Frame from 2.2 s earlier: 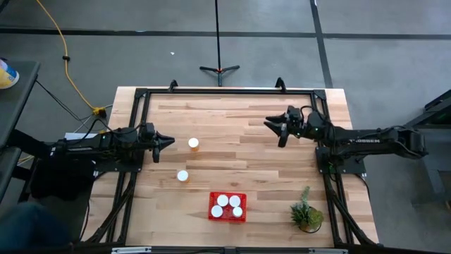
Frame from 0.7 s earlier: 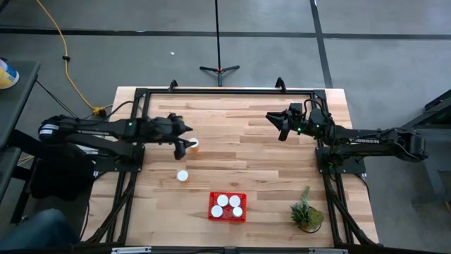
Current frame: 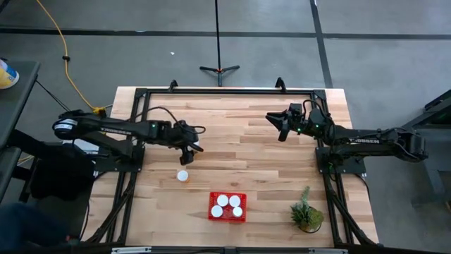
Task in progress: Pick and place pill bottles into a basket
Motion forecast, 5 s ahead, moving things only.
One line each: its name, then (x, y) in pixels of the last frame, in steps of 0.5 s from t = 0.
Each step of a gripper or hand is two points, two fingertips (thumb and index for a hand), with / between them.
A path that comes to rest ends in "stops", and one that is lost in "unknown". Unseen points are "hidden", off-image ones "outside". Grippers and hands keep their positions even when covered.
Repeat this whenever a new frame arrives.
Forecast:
orange pill bottle with white cap: (194, 145) (194, 145) (194, 145) (194, 145) (194, 145) (194, 144) (194, 144) (194, 144) (194, 144) (196, 142) (202, 137)
robot's left gripper: (194, 137)/(197, 152) (193, 133)/(197, 148) (193, 136)/(196, 150) (194, 138)/(197, 152) (195, 137)/(197, 151) (196, 140)/(197, 149) (196, 140)/(197, 149) (196, 139)/(197, 149) (196, 140)/(197, 149) (198, 139)/(199, 148) (204, 133)/(205, 142)

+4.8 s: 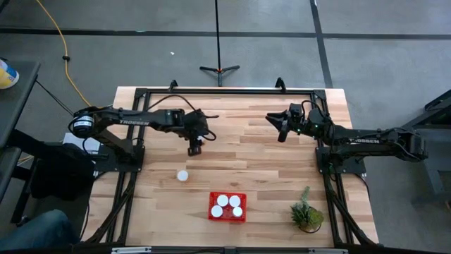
orange pill bottle with white cap: (200, 140) (204, 134) (207, 145) (209, 160) (213, 170) (216, 174) hidden hidden hidden hidden hidden
human hand: outside outside outside outside outside outside outside outside (32, 240)/(39, 243) (11, 242)/(17, 236) outside
robot's left gripper: (202, 135)/(204, 145) (207, 130)/(208, 140) (213, 140)/(213, 151) (216, 155)/(215, 166) (214, 163)/(215, 174) (219, 171)/(220, 183) (220, 182)/(220, 194) (232, 191)/(231, 203) (233, 201)/(232, 213) (232, 203)/(231, 216) (231, 205)/(230, 217)

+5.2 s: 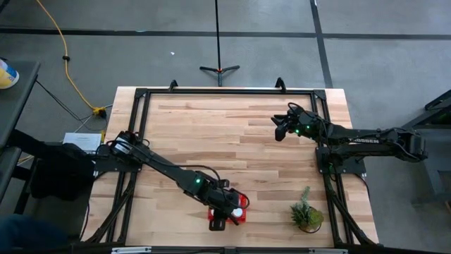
human hand: outside outside (6, 238)/(17, 231) (6, 237)/(19, 224) (7, 236)/(22, 215) outside (7, 234)/(22, 216) (18, 239)/(35, 221) (21, 239)/(39, 222) (15, 235)/(31, 217) outside
robot's left gripper: (230, 206)/(229, 218) (230, 205)/(229, 217) (231, 205)/(230, 217) (230, 207)/(229, 218) (230, 205)/(228, 219) (230, 204)/(228, 220) (236, 196)/(235, 212) (211, 174)/(213, 190) (216, 157)/(219, 173) (196, 157)/(199, 170) (183, 160)/(184, 179)

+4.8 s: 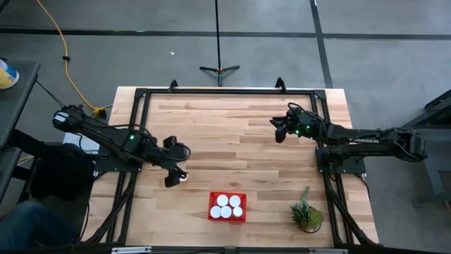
orange pill bottle with white cap: (183, 176) (183, 176) (183, 176) (183, 176) (183, 176) (183, 176) (183, 176) (183, 176) hidden (196, 179) (202, 185)
human hand: outside outside outside outside outside (20, 240)/(38, 220) (19, 234)/(32, 215) (23, 228)/(31, 216) (27, 223)/(36, 224) (34, 224)/(44, 231) outside
robot's left gripper: (186, 156)/(188, 172) (180, 163)/(181, 181) (184, 167)/(184, 185) (184, 169)/(183, 187) (186, 170)/(184, 188) (187, 169)/(185, 186) (187, 169)/(186, 185) (187, 171)/(185, 183) (187, 172)/(186, 182) (197, 173)/(196, 184) (206, 175)/(204, 187)

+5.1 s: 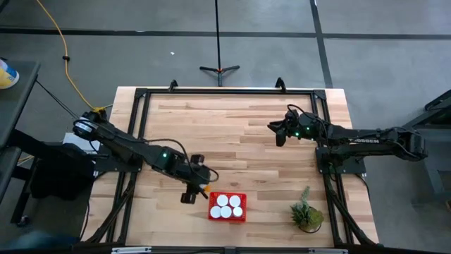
orange pill bottle with white cap: (204, 186) (209, 195) (211, 198) (205, 196) (190, 193) hidden hidden hidden hidden hidden hidden
robot's left gripper: (207, 178)/(205, 190) (212, 187)/(209, 199) (214, 189)/(212, 202) (215, 189)/(213, 202) (218, 195)/(216, 204) (209, 190)/(207, 201) (202, 190)/(202, 206) (212, 196)/(212, 202) (214, 197)/(214, 199) (216, 199)/(216, 202) (220, 198)/(220, 201)

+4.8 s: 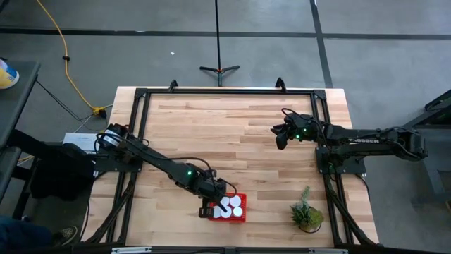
robot's left gripper: (217, 199)/(217, 200) (219, 201)/(219, 202) (213, 188)/(213, 198) (197, 164)/(200, 174) (177, 162)/(185, 166) (184, 158)/(195, 161) (172, 162)/(186, 163) (173, 173)/(185, 173) (169, 173)/(181, 175) (168, 175)/(186, 177) (169, 176)/(186, 178)

